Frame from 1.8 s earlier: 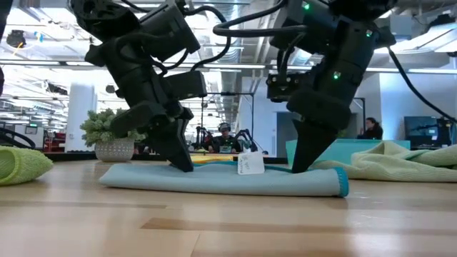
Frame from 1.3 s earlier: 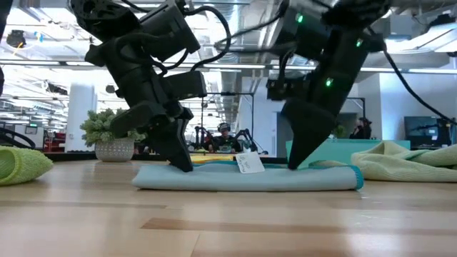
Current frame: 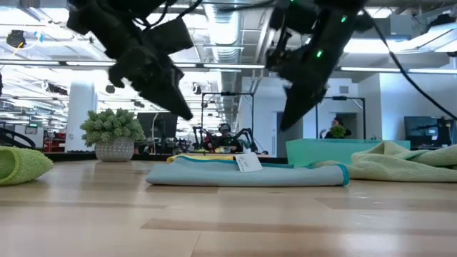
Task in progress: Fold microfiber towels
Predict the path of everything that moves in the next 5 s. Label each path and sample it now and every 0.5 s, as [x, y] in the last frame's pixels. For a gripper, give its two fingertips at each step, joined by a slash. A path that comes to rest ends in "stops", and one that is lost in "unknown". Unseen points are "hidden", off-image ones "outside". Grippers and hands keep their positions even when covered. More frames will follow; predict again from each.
light blue towel with teal trim: [244, 173] [244, 173] [244, 173] [241, 172] [235, 169] [223, 160] [215, 151] [217, 144] [202, 144] [205, 146] [205, 149]
robot's left gripper: [192, 120]/[192, 120] [186, 140]/[186, 139] [192, 164]/[193, 168] [188, 173]/[188, 175] [184, 177]/[184, 177] [185, 170]/[185, 170] [184, 141]/[184, 141] [190, 125]/[190, 125] [185, 128]/[185, 128] [184, 137]/[184, 137] [178, 140]/[180, 143]
robot's right gripper: [283, 128]/[283, 128] [293, 124]/[294, 125] [278, 130]/[278, 131] [276, 171]/[274, 170] [280, 185]/[277, 182] [274, 167]/[274, 167] [237, 123]/[237, 123] [237, 112]/[237, 111] [228, 129]/[228, 129] [232, 129]/[232, 128] [232, 130]/[236, 129]

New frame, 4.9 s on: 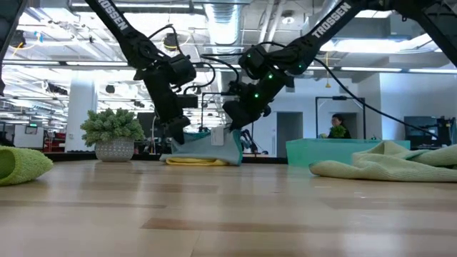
light blue towel with teal trim: [206, 148] [203, 154] [203, 155] [203, 155] [202, 156] [201, 156] [193, 158] [189, 160] [184, 161] stops
yellow towel: [201, 159] [201, 159] [201, 159] [201, 159] [201, 159] [199, 160] [188, 162] [179, 166] stops
teal plastic bin: [348, 153] [348, 153] [348, 153] [348, 153] [348, 153] [348, 153] [348, 153] [348, 153] [348, 153] [338, 153] [333, 154]
small bright green plant: [338, 141] [338, 141] [338, 141] [338, 141] [338, 141] [338, 141] [338, 141] [338, 141] [338, 141] [344, 141] [355, 142]
robot's left gripper: [180, 141]/[181, 143] [175, 130]/[179, 136] [189, 146]/[188, 148] [184, 149]/[184, 151] [175, 151]/[173, 154] [176, 154]/[176, 154] [161, 164]/[161, 164] [143, 169]/[143, 169] [148, 120]/[148, 120] [150, 113]/[150, 113] [151, 112]/[151, 112]
robot's right gripper: [232, 130]/[234, 129] [243, 118]/[251, 115] [235, 140]/[238, 137] [235, 154]/[238, 151] [235, 158]/[238, 154] [237, 159]/[239, 156] [257, 130]/[257, 130] [303, 122]/[303, 122] [314, 154]/[314, 154] [290, 149]/[290, 149] [280, 124]/[280, 124]

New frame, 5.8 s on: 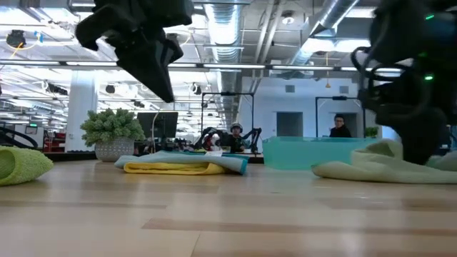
light blue towel with teal trim: [184, 161] [184, 161] [184, 161] [184, 161] [184, 161] [183, 161] [185, 159] [201, 128] [225, 79] [253, 57] [234, 67]
pale green towel: [397, 165] [420, 176] [438, 182] stops
robot's left gripper: [170, 103]/[170, 103] [162, 105]/[162, 105] [112, 140]/[104, 142] [127, 158]/[111, 166] [123, 168]/[115, 172] [120, 170]/[119, 171] [120, 170]/[120, 170] [155, 101]/[155, 101] [183, 32]/[183, 32] outside [134, 74]/[134, 74]
robot's right gripper: [412, 175]/[412, 175] outside [365, 70]/[365, 71] [243, 133]/[245, 123] [226, 150]/[229, 138] [227, 180]/[232, 169] [237, 174]/[238, 173] [242, 107]/[242, 106] [263, 29]/[263, 29] outside [286, 56]/[286, 56]

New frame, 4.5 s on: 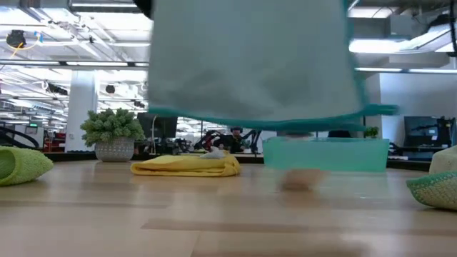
light blue towel with teal trim: [253, 57] [234, 67] [212, 158] [225, 156] [251, 161] [250, 180] [225, 169] [211, 162] [200, 156] [203, 157] [212, 162]
robot's left gripper: outside [134, 74]/[134, 74] [128, 132]/[128, 132] [130, 106]/[130, 106] [129, 130]/[129, 130] [142, 138]/[142, 138] [156, 166]/[156, 166] [144, 125]/[144, 125] [125, 125]/[125, 125] [121, 125]/[121, 125] [129, 152]/[129, 152]
robot's right gripper: outside [286, 56]/[286, 56] [270, 139]/[270, 139] [301, 110]/[301, 110] [347, 108]/[347, 108] [368, 187]/[368, 187] [293, 176]/[293, 176] [266, 149]/[266, 149] [267, 147]/[267, 147] [276, 137]/[276, 137] [285, 136]/[285, 136]

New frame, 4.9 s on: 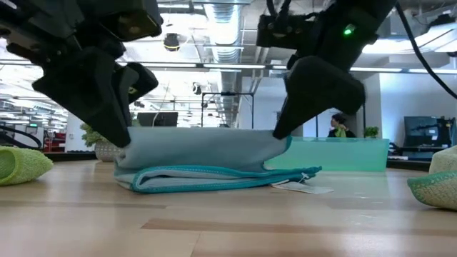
light blue towel with teal trim: [208, 161] [228, 167] [227, 172] [225, 176] [224, 176] [233, 176] [233, 176] [233, 176] [236, 175] [242, 175] [252, 175]
robot's left gripper: [126, 146]/[126, 146] [128, 175]/[128, 175] [120, 177]/[114, 177] [162, 115]/[149, 109] [134, 185]/[134, 185] [158, 121]/[157, 121] [157, 143]/[157, 143] [135, 193]/[135, 193] [135, 187]/[135, 187] [156, 181]/[156, 181] [156, 182]/[156, 182]
robot's right gripper: [278, 135]/[278, 135] [304, 140]/[304, 140] [324, 147]/[320, 142] [285, 111]/[285, 111] [274, 149]/[274, 149] [268, 155]/[268, 155] [279, 106]/[279, 106] [247, 112]/[247, 112] [157, 111]/[157, 111] [168, 152]/[168, 152] [173, 140]/[173, 140]

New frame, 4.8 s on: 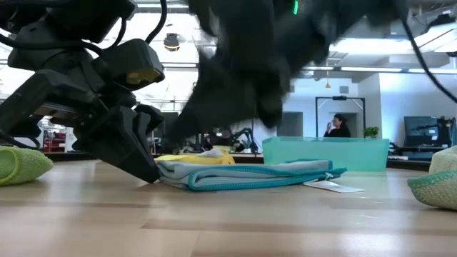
light blue towel with teal trim: [246, 175] [260, 175] [271, 175] [273, 175] stops
robot's left gripper: [156, 182]/[156, 182] [160, 181]/[160, 181] [171, 175]/[171, 175] [188, 127]/[188, 127] [199, 158]/[199, 158] [179, 105]/[179, 105] [173, 147]/[177, 145] [166, 167]/[174, 162] [159, 169]/[159, 169] [157, 162]/[157, 162] [158, 162]/[158, 162]
robot's right gripper: [169, 132]/[169, 132] [181, 163]/[181, 163] [181, 136]/[181, 136] [332, 131]/[332, 131] [365, 168]/[366, 168] [306, 101]/[306, 101] [296, 102]/[297, 102] [296, 111]/[296, 110] [239, 107]/[240, 108] [207, 158]/[207, 159] [213, 166]/[214, 166]

